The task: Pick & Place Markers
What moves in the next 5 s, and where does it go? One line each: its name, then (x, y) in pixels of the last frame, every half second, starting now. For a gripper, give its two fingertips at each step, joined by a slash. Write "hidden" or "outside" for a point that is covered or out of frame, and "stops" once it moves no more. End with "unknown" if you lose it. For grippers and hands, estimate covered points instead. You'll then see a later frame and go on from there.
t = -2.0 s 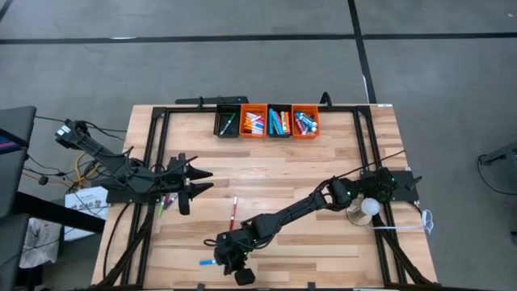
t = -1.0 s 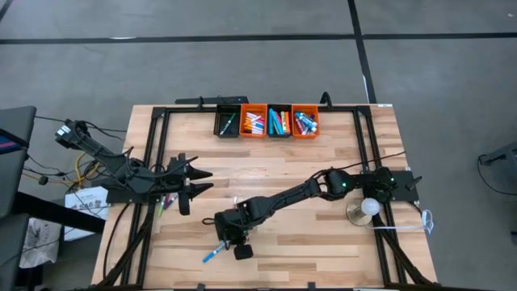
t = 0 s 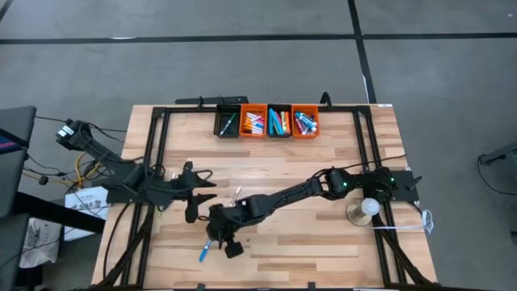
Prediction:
blue-capped marker: (207, 247) (203, 245) (201, 243) (196, 238) (187, 233) (177, 226) (170, 221) (167, 217) (164, 217) (164, 217) hidden
robot's left gripper: (217, 186)/(218, 195) (208, 168)/(211, 176) (204, 168)/(207, 175) (201, 175)/(205, 181) (196, 191)/(199, 196) (183, 215)/(186, 219) (179, 221)/(181, 224) (169, 210)/(173, 213) (164, 212)/(167, 214) (166, 213)/(168, 214) (184, 215)/(186, 216)
robot's right gripper: (213, 239)/(213, 239) (204, 241)/(204, 241) (205, 242)/(205, 242) (208, 238)/(208, 238) (206, 228)/(206, 228) (216, 230)/(216, 230) (229, 236)/(229, 236) (229, 236)/(229, 236) (230, 237)/(230, 237) (233, 236)/(233, 236) (234, 215)/(234, 215)

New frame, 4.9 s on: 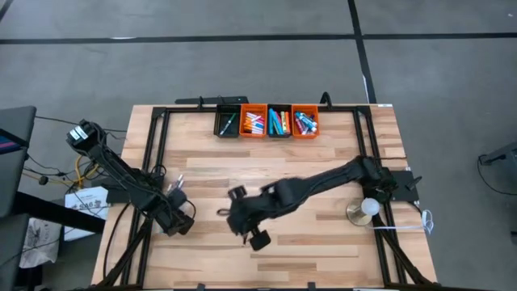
blue-capped marker: hidden hidden (225, 168) (229, 165) (233, 162) (234, 161) (234, 161) (234, 159) (233, 147) (227, 118) (224, 106)
robot's left gripper: (179, 217)/(181, 218) (204, 197)/(206, 199) (222, 170)/(223, 172) (233, 161)/(233, 162) (235, 161)/(236, 163) (237, 163)/(238, 165) (237, 161)/(237, 164) (237, 161)/(237, 167) (230, 153)/(232, 166) (214, 146)/(217, 158) (212, 146)/(215, 158)
robot's right gripper: (234, 224)/(234, 224) (238, 174)/(238, 174) (251, 158)/(251, 158) (250, 157)/(250, 155) (243, 160)/(241, 148) (231, 160)/(229, 152) (231, 158)/(231, 157) (231, 158)/(231, 157) (231, 147)/(230, 146) (223, 109)/(223, 108) (220, 93)/(220, 92)

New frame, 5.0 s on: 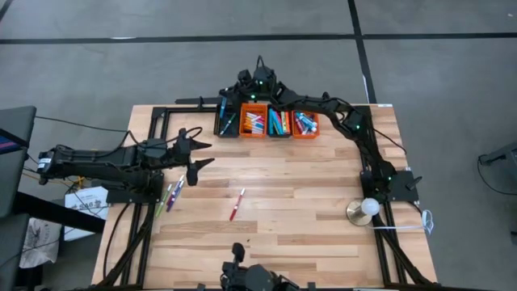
blue-capped marker: (224, 106) (226, 107) (227, 109) (229, 114) (229, 120) stops
robot's left gripper: (212, 146)/(215, 158) (212, 146)/(215, 158) (212, 146)/(216, 158) (212, 146)/(216, 158) (212, 148)/(215, 160) (218, 155)/(221, 165) (228, 179)/(233, 187) (232, 186)/(239, 193) (235, 188)/(242, 195) (235, 194)/(241, 201) (236, 195)/(242, 203)
robot's right gripper: (220, 93)/(220, 92) (219, 91)/(220, 91) (228, 92)/(229, 92) (225, 96)/(227, 96) (224, 97)/(226, 96) (239, 122)/(240, 120) (257, 140)/(258, 138) (257, 149)/(258, 146) stops

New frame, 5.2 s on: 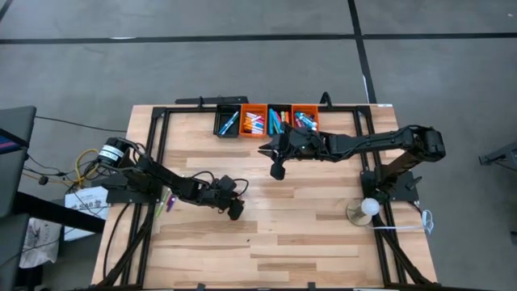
red-capped marker: (238, 205) (236, 205) hidden hidden (223, 198) (222, 198) (221, 198) (220, 197) (217, 196) (217, 194) (219, 188)
robot's left gripper: (235, 195)/(241, 203) (232, 193)/(238, 199) (229, 190)/(233, 194) (227, 189)/(228, 189) (229, 188)/(229, 188) (228, 197)/(228, 198) (227, 191)/(229, 195) (223, 188)/(227, 193) (216, 188)/(220, 193) (220, 188)/(221, 190) (225, 184)/(226, 185)

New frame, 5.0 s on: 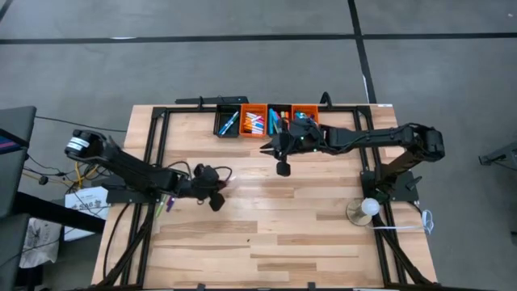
red-capped marker: (219, 188) (225, 165) (233, 171) (234, 172) (235, 170) (236, 169) (235, 164) (232, 150) (226, 125) (222, 117) (224, 119)
robot's left gripper: (225, 184)/(226, 185) (227, 164)/(227, 165) (235, 170)/(235, 171) (236, 171)/(237, 173) (236, 171)/(237, 172) (236, 171)/(237, 174) (236, 168)/(237, 176) (216, 158)/(219, 167) (218, 162)/(220, 170) stops
robot's right gripper: (260, 152)/(260, 149) (259, 151)/(260, 147) (248, 168)/(246, 159) (237, 171)/(234, 161) (236, 168)/(235, 166) (236, 168)/(236, 167) (236, 166)/(236, 165) (234, 142)/(234, 141) (230, 111)/(230, 110) (221, 106)/(222, 106) (221, 108)/(222, 106)

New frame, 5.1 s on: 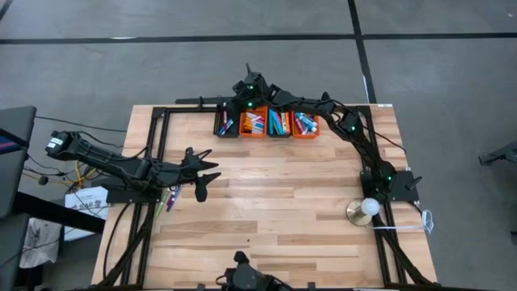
robot's left gripper: (219, 165)/(222, 172) (219, 166)/(222, 173) (218, 168)/(220, 175) (217, 171)/(219, 177) (207, 195)/(210, 199) (202, 212)/(204, 214) (186, 206)/(188, 207) (182, 195)/(184, 196) (180, 192)/(181, 193) (182, 191)/(184, 192) (183, 182)/(184, 183)
robot's right gripper: (222, 109)/(223, 108) (222, 112)/(224, 111) (223, 112)/(226, 109) (232, 98)/(234, 93) (245, 119)/(246, 112) (245, 131)/(246, 123) stops

